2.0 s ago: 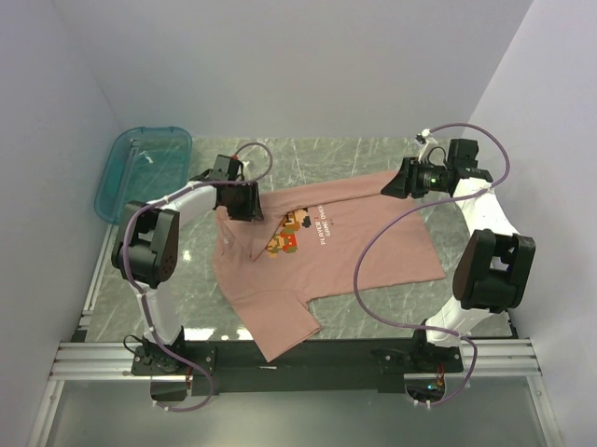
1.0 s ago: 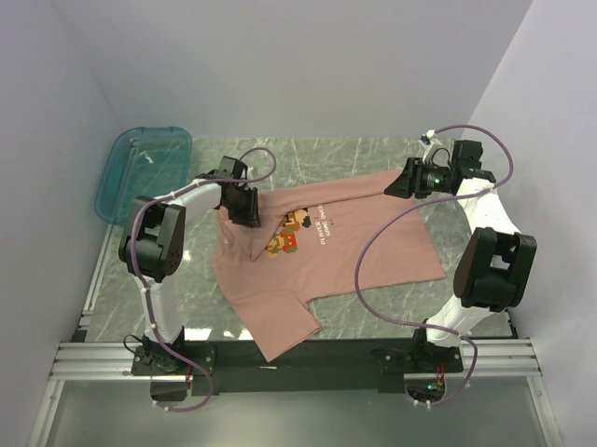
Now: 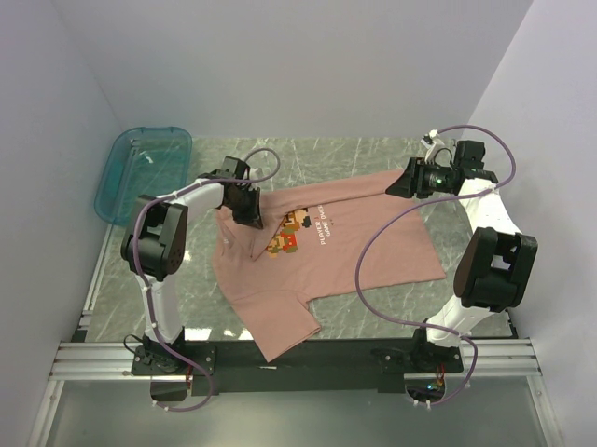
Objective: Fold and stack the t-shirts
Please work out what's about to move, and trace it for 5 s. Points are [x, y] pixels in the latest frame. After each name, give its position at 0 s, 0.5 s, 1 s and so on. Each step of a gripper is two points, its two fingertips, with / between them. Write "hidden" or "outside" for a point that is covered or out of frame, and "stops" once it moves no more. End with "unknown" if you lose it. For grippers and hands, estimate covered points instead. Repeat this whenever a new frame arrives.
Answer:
robot's left gripper: [263, 227]/[263, 227] [290, 223]/[294, 223] [257, 204]/[270, 203] [253, 218]/[265, 216] [255, 217]/[266, 216] [265, 218]/[265, 218] [287, 223]/[287, 223] [300, 235]/[312, 236] [220, 215]/[235, 208] [222, 224]/[235, 216] [222, 227]/[235, 219]
robot's right gripper: [387, 191]/[395, 190] [388, 190]/[397, 190] [389, 190]/[398, 190] [389, 191]/[397, 191] [389, 191]/[397, 191] [389, 191]/[397, 191] [390, 191]/[398, 192] [391, 191]/[399, 192] [395, 192]/[404, 194] [404, 182]/[411, 186] [403, 184]/[409, 187]

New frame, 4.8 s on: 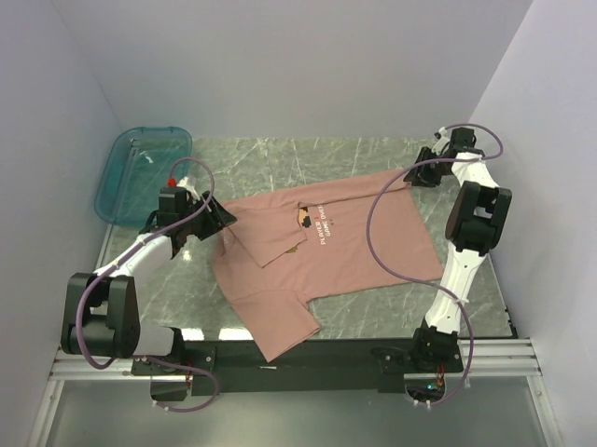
robot's left gripper: [222, 227]/[235, 219] [223, 227]/[236, 219] [223, 227]/[236, 219] [222, 226]/[235, 218] [205, 220]/[226, 208] [206, 226]/[226, 215] [210, 211]/[223, 202] [214, 209]/[225, 201] [221, 206]/[224, 203] [213, 193]/[222, 188] [206, 195]/[216, 190]
robot's right gripper: [404, 181]/[411, 184] [403, 185]/[407, 187] [405, 191]/[405, 191] [407, 188]/[413, 190] [408, 184]/[421, 186] [391, 195]/[402, 191] [391, 175]/[401, 175] [389, 180]/[399, 180] [390, 179]/[400, 180] [393, 179]/[403, 180] [391, 191]/[401, 192]

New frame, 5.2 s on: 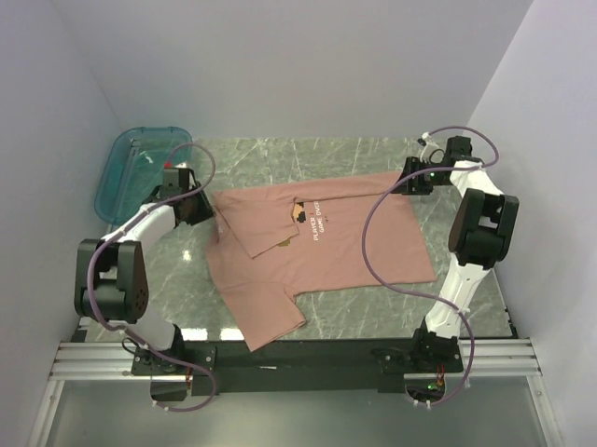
robot's left gripper: [208, 216]/[215, 213] [211, 228]/[217, 225] [213, 229]/[217, 227] [207, 231]/[211, 229] [200, 231]/[213, 225] [209, 218]/[220, 215] [204, 220]/[217, 216] [194, 213]/[212, 205] [205, 214]/[218, 207] [206, 210]/[215, 205] [216, 212]/[216, 212]
robot's right gripper: [391, 191]/[401, 193] [395, 193]/[402, 194] [400, 210]/[401, 210] [407, 211]/[407, 211] [416, 214]/[416, 214] [416, 214]/[417, 214] [424, 215]/[425, 216] [426, 216]/[426, 216] [431, 217]/[432, 217] stops

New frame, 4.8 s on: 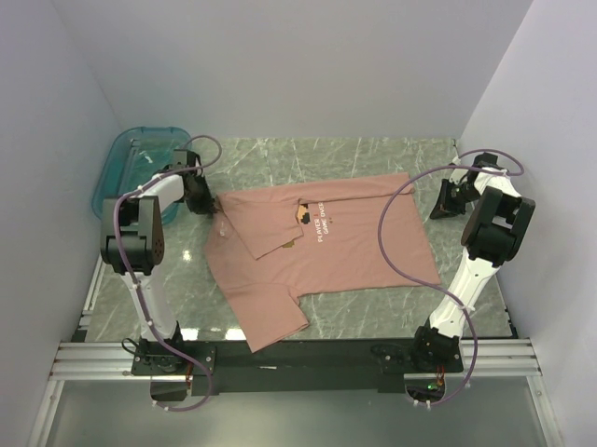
pink printed t-shirt: [314, 247] [314, 247] [314, 247] [314, 247] [314, 247] [314, 247] [307, 245] [302, 244] [309, 243] [316, 243] [323, 242]
robot's left gripper: [213, 212]/[216, 211] [217, 201]/[217, 201] [245, 213]/[253, 212] [206, 202]/[214, 199] [212, 211]/[218, 209] [221, 205]/[221, 205] [200, 205]/[200, 205] [197, 200]/[211, 198] [179, 202]/[202, 195] [183, 211]/[205, 205] [193, 217]/[206, 211]
robot's right gripper: [431, 217]/[432, 217] [431, 217]/[431, 217] [431, 217]/[431, 217] [430, 217]/[431, 217] [430, 217]/[430, 217] [430, 217]/[430, 217] [430, 217]/[430, 217] [426, 216]/[428, 217] [408, 213]/[415, 215] [399, 212]/[399, 212] [427, 214]/[427, 214]

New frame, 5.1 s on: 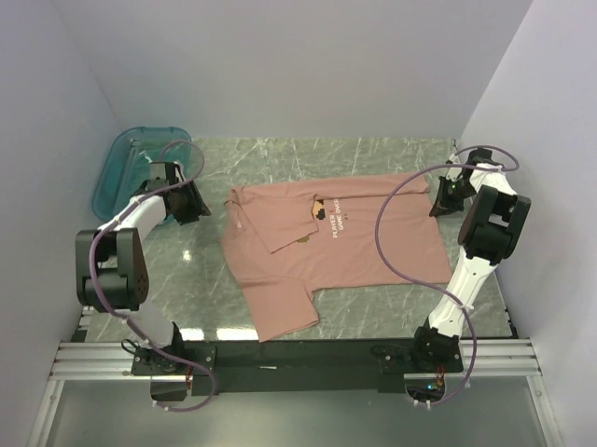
robot's left gripper: [199, 218]/[210, 212] [229, 200]/[231, 199] [227, 202]/[228, 202] [219, 202]/[223, 200] [216, 180]/[228, 175] [204, 211]/[231, 207] [199, 219]/[224, 216] [182, 228]/[210, 222] [179, 228]/[207, 222] [178, 230]/[207, 224] [187, 230]/[214, 226]
robot's right gripper: [430, 215]/[430, 215] [429, 215]/[429, 215] [430, 215]/[430, 215] [429, 214]/[429, 214] [422, 200]/[429, 202] [376, 224]/[381, 219] [312, 305]/[303, 286] [295, 322]/[288, 307] [290, 322]/[284, 309] [282, 334]/[277, 323] [280, 322]/[280, 322]

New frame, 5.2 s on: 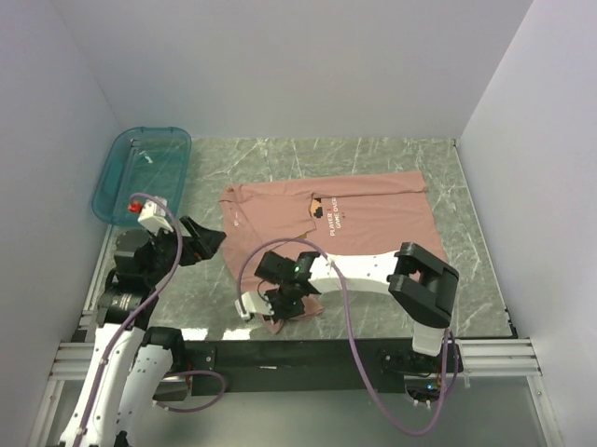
robot's left gripper: [201, 239]/[224, 233] [232, 259]/[246, 252] [245, 232]/[264, 247] [263, 250]/[276, 279] [257, 245]/[273, 275] [265, 252]/[276, 284] [274, 265]/[279, 294] [283, 265]/[286, 285] [286, 277]/[286, 277] [275, 277]/[275, 277] [275, 278]/[275, 278]
robot's right gripper: [285, 318]/[285, 318] [289, 301]/[289, 301] [296, 284]/[296, 284] [297, 279]/[297, 279] [298, 277]/[298, 277] [297, 277]/[297, 277] [297, 278]/[297, 278] [297, 278]/[297, 278] [300, 280]/[299, 273] [387, 257]/[391, 242] [430, 287]/[432, 277]

